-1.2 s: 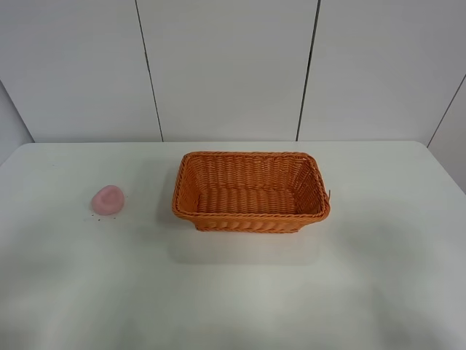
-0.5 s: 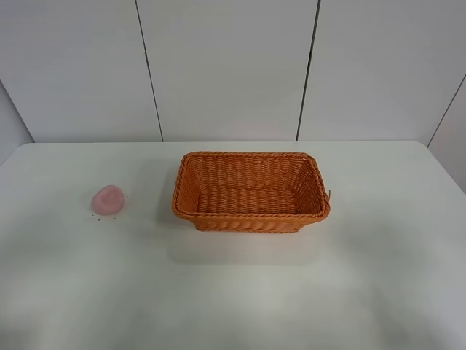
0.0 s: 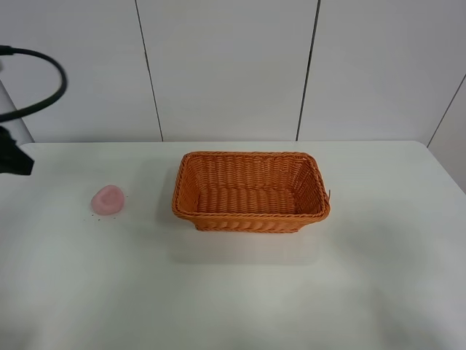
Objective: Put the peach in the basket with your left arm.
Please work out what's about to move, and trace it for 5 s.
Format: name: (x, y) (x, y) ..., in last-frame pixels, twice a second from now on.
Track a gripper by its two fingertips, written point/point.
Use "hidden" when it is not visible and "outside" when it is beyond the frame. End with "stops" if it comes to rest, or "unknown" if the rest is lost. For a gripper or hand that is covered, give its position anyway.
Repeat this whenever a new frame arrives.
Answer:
pink peach: (108, 200) (108, 200) (108, 200) (107, 198) (97, 166) (129, 142) (201, 165) (243, 191) (242, 200) (242, 203) (242, 203)
black robot gripper: outside (71, 162)/(107, 162) (90, 198)/(122, 198) (99, 197)/(113, 201) (93, 165)/(101, 171) (125, 141)/(132, 147) (199, 163)/(203, 170) (238, 190)/(251, 198) (220, 166)/(250, 175) (183, 138)/(218, 145) (115, 138)/(150, 140)

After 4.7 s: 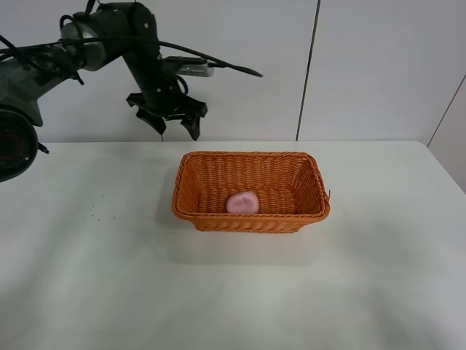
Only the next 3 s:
black robot gripper: (162, 134)/(196, 140) (80, 142)/(116, 142) (34, 167)/(80, 166) (8, 181)/(60, 180) outside outside outside

